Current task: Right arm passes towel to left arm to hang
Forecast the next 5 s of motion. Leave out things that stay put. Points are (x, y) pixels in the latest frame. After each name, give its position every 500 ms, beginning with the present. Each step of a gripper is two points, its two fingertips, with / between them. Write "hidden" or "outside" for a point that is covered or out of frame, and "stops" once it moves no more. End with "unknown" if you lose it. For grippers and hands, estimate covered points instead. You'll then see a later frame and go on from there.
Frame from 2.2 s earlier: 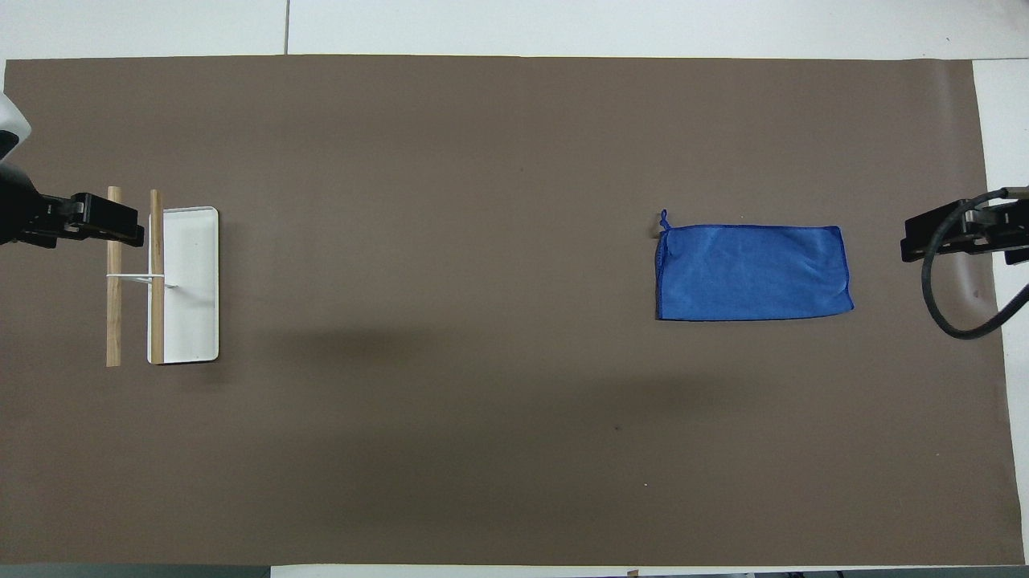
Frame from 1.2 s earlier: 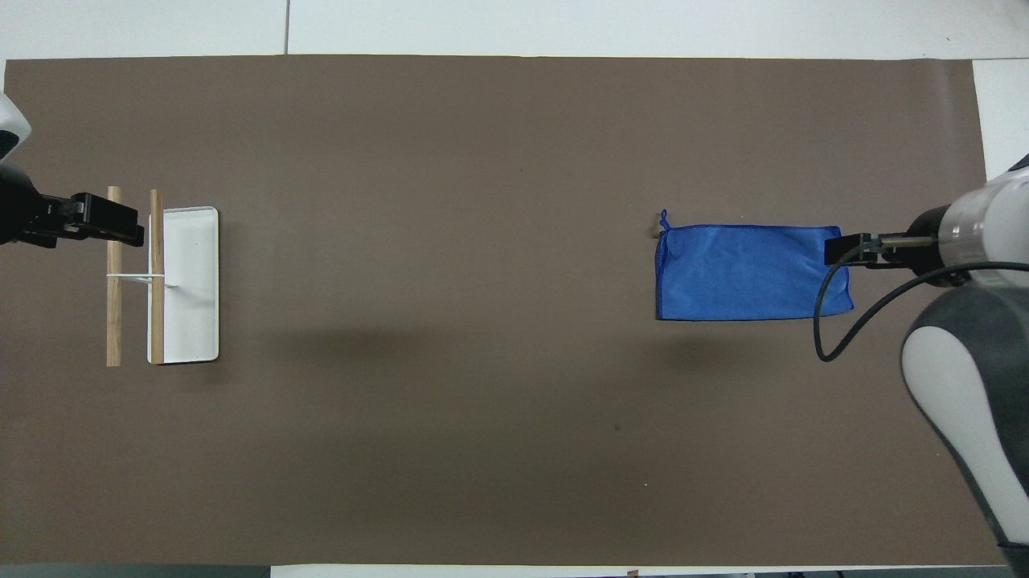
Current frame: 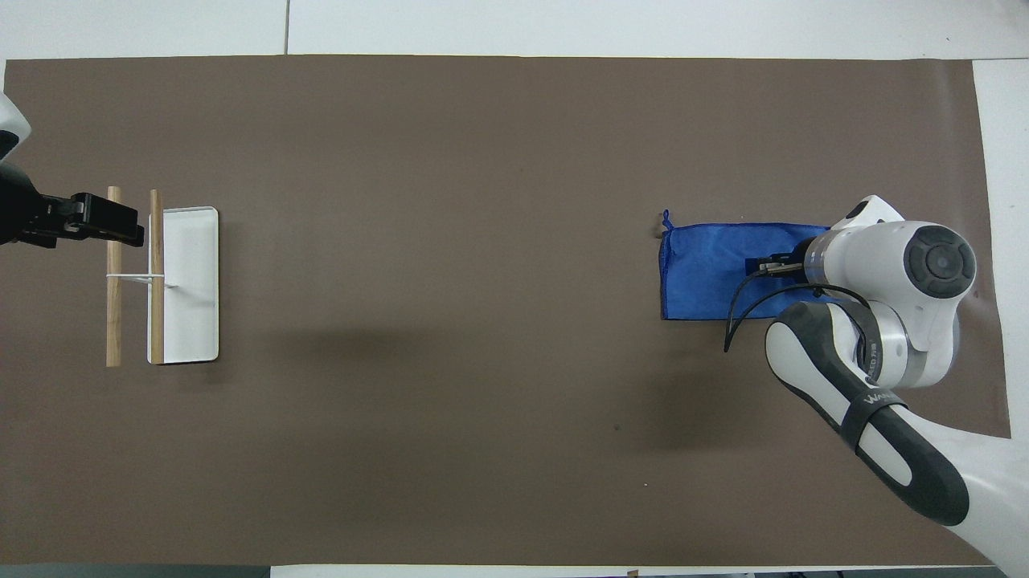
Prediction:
blue towel: (751, 271) (740, 273) (687, 233) (619, 192) (454, 159) (354, 168) (323, 190) (324, 189) (326, 189) stops
robot's left gripper: (133, 236)/(50, 239) (133, 236)/(50, 239) (133, 236)/(50, 239) (133, 236)/(50, 239) (133, 236)/(50, 239) (150, 232)/(67, 242) (224, 205)/(166, 263) (270, 190)/(260, 271) (296, 180)/(316, 258) (314, 199)/(320, 219) (301, 201)/(301, 202)
robot's right gripper: (793, 262)/(751, 265) (770, 263)/(768, 263) (758, 215)/(754, 215) (629, 155)/(626, 153) (475, 122)/(474, 117) (387, 132)/(387, 127) (345, 157)/(345, 152) stops

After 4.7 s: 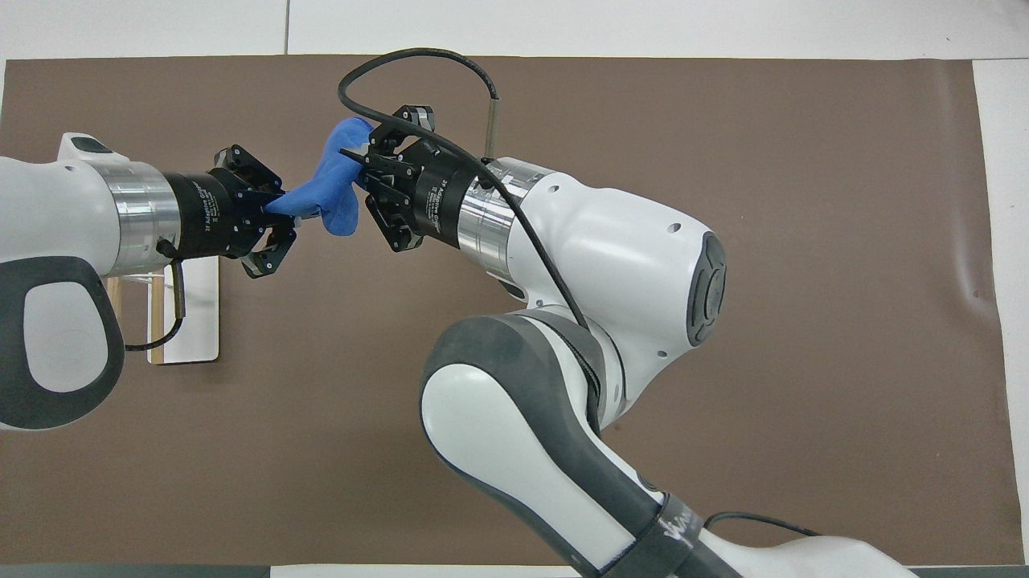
blue towel: (330, 181) (326, 185) (232, 223) (164, 221) (124, 241) (124, 244) (137, 247) (156, 247) stops
robot's left gripper: (309, 204)/(309, 206) (286, 194)/(286, 196) (170, 173)/(171, 175) (97, 184)/(98, 186) (31, 216)/(32, 218) (17, 229)/(18, 231) (19, 258)/(27, 274) outside/(5, 280) (64, 160)/(41, 226) (131, 176)/(67, 211) (116, 211)/(35, 230)
robot's right gripper: (348, 159)/(348, 154) (362, 154)/(360, 139) (532, 149)/(491, 95) (710, 158)/(650, 135) (806, 188)/(728, 176) (944, 212)/(856, 205) (1005, 234)/(912, 227) (1007, 257)/(914, 251) stops

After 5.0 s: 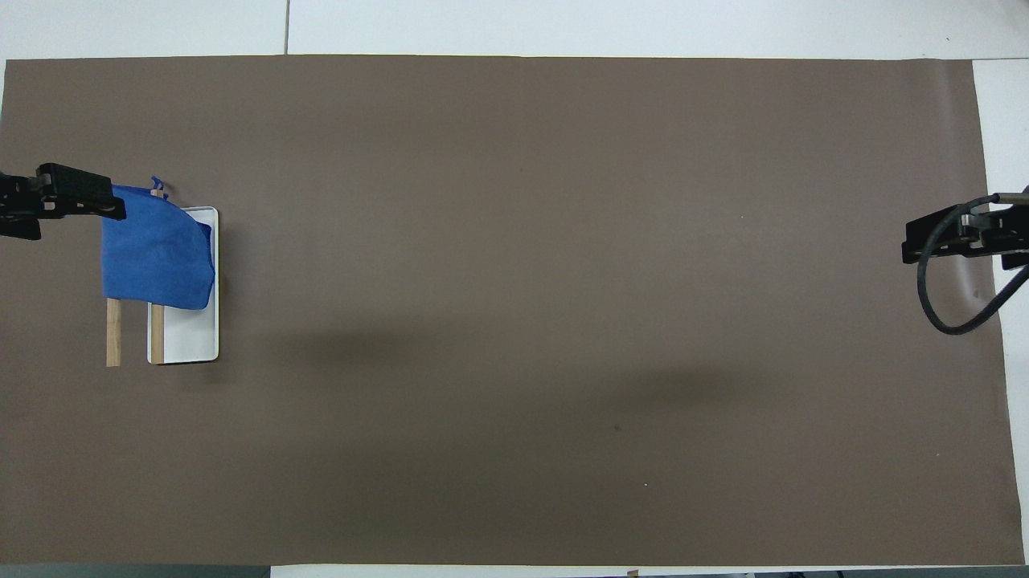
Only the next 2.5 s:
robot's left gripper: (112, 206)/(32, 227) (131, 240)/(48, 245) stops

